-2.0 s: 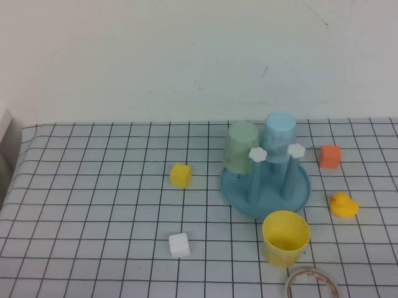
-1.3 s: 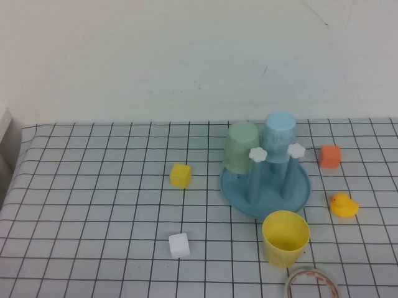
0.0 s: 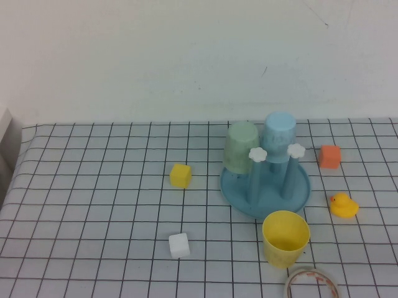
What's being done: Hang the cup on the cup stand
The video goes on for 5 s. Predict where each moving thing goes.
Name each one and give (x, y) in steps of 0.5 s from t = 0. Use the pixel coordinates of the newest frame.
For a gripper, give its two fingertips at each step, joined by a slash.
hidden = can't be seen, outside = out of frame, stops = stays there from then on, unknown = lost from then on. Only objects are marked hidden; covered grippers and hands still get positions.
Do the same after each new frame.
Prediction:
yellow cup: (285, 238) (285, 238) (285, 238) (285, 238) (285, 238) (285, 238) (285, 238) (282, 237) (275, 200) (270, 111) (254, 49)
robot's left gripper: outside outside outside outside outside outside (9, 238)/(9, 238) (13, 232)/(13, 232) (13, 208)/(13, 208) (3, 115)/(3, 115) (78, 91)/(83, 91)
robot's right gripper: outside outside outside outside (397, 201)/(397, 201) (307, 229)/(307, 229) (287, 226)/(294, 211) (290, 234)/(292, 230) (265, 190)/(266, 189) (272, 82)/(273, 81) (266, 11)/(267, 9)

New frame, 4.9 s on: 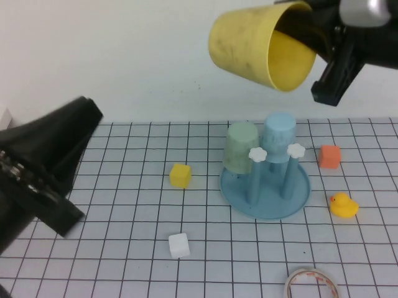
yellow cup: (262, 46) (225, 63) (159, 104) (156, 101) (156, 95) (170, 72) (211, 91) (246, 121) (261, 145) (261, 157) (258, 164)
robot's left gripper: (92, 104)/(92, 104) (99, 96)/(50, 40) (150, 110)/(111, 57) (147, 109)/(119, 68) (123, 85)/(107, 55) (121, 22)/(164, 36) (202, 70)/(235, 90) (242, 98)/(268, 116) (261, 124)/(285, 140) (252, 130)/(281, 146) (223, 86)/(240, 98)
robot's right gripper: (273, 14)/(274, 12) (230, 19)/(231, 16) (158, 61)/(158, 58) (150, 72)/(150, 69) (172, 84)/(185, 30) (301, 155)/(328, 101) outside outside stops

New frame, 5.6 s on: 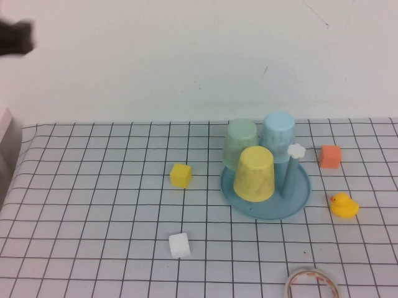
robot's left gripper: outside (57, 204)/(57, 204) (6, 214)/(6, 214) outside outside outside outside outside outside stops

